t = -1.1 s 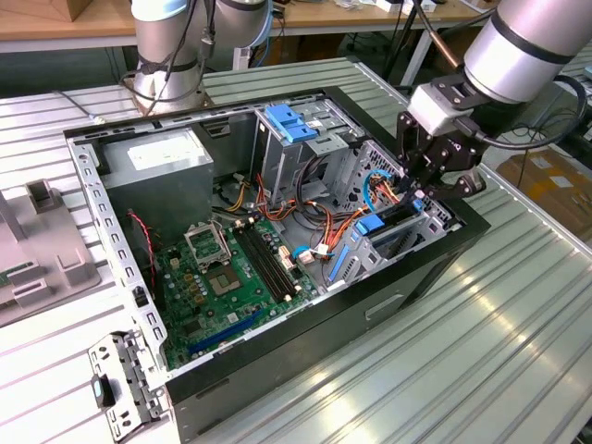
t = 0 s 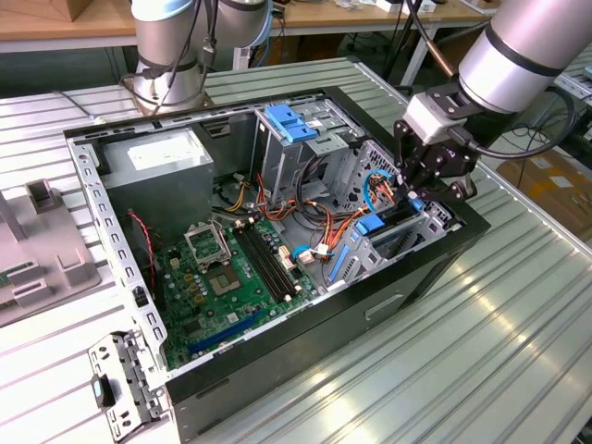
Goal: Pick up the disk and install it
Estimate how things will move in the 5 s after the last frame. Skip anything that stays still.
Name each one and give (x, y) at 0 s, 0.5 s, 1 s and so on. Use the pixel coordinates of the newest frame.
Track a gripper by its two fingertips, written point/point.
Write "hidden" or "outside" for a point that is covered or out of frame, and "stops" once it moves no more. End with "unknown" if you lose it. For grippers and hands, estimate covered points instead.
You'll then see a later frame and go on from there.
gripper: (401, 198)/(401, 198) (400, 199)/(401, 199) (405, 195)/(405, 195) (413, 188)/(413, 188) (416, 184)/(417, 184) (417, 184)/(417, 184) (417, 184)/(417, 184) (414, 180)/(420, 188) (411, 177)/(423, 192) (409, 176)/(421, 191) (406, 174)/(418, 189)

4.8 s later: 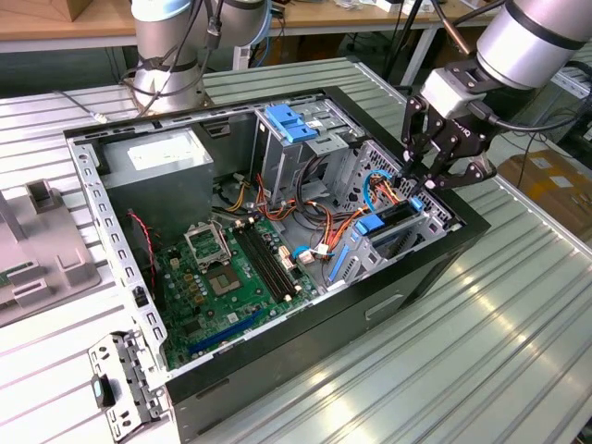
gripper: (407, 175)/(419, 189) (404, 173)/(416, 187) (403, 172)/(414, 186) (402, 172)/(413, 186) (400, 172)/(412, 186) (399, 172)/(411, 187) (397, 172)/(409, 187) (395, 172)/(407, 186) (394, 170)/(406, 185) (392, 171)/(404, 186) (389, 172)/(401, 187)

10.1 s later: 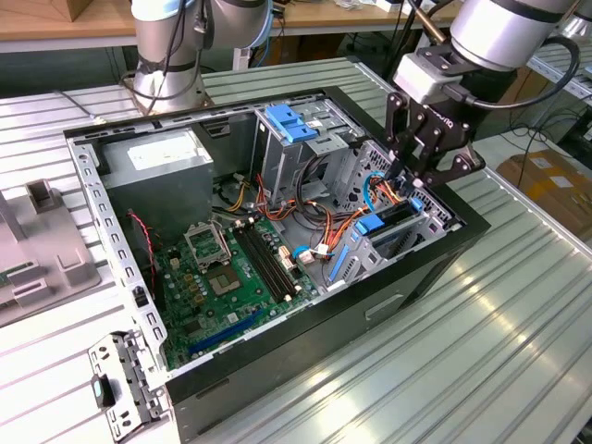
gripper: (392, 174)/(405, 188) (395, 177)/(409, 191) (392, 174)/(405, 188) (392, 174)/(405, 188) (391, 176)/(404, 190) (390, 177)/(403, 191) (390, 178)/(403, 191) (395, 183)/(398, 186) stops

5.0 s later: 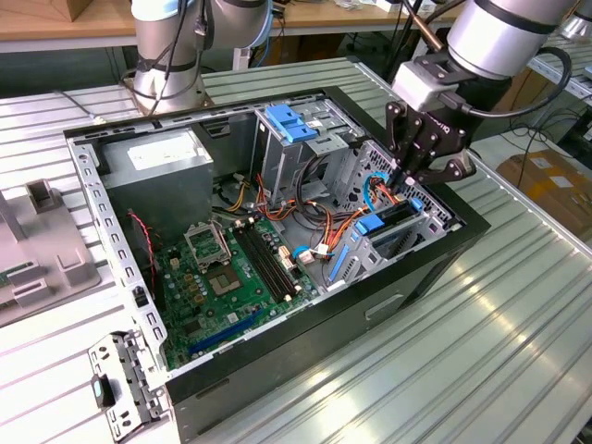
gripper: (397, 185)/(400, 189) (392, 179)/(395, 183) (393, 184)/(396, 188) (394, 190)/(397, 194) (394, 193)/(397, 197) (394, 197)/(397, 201) (394, 199)/(397, 203) stops

